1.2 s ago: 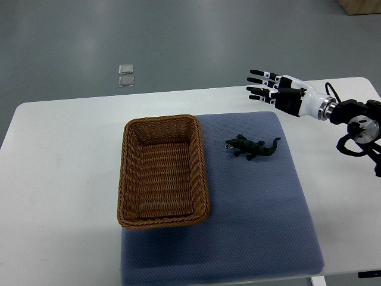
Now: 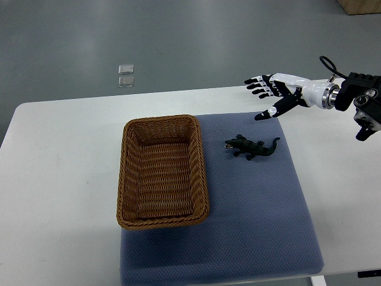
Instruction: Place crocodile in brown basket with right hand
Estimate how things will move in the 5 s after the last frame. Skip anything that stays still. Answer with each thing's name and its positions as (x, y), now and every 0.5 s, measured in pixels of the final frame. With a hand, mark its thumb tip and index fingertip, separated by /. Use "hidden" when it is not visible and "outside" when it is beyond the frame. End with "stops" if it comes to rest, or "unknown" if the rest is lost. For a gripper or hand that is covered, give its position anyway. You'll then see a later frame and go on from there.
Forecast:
dark green toy crocodile: (252, 147) (252, 147) (252, 147) (252, 147) (252, 147) (252, 144) (253, 137) (245, 122) (199, 128) (171, 144) (167, 156)
white and black robot hand: (256, 118)/(245, 82) (255, 136)/(236, 103) (254, 151)/(229, 120) (252, 154)/(231, 126) (247, 155)/(231, 134) (245, 153)/(230, 136) (247, 146)/(231, 129) (241, 132)/(222, 113) (200, 137)/(177, 119) (177, 151)/(146, 128) (176, 160)/(138, 129)

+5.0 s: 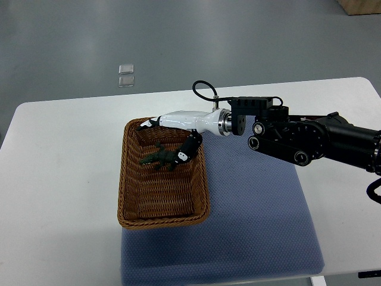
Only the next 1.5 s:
white and black robot hand: (176, 160)/(138, 129) (209, 133)/(180, 106) (242, 106)/(223, 83) (261, 89)/(249, 70)

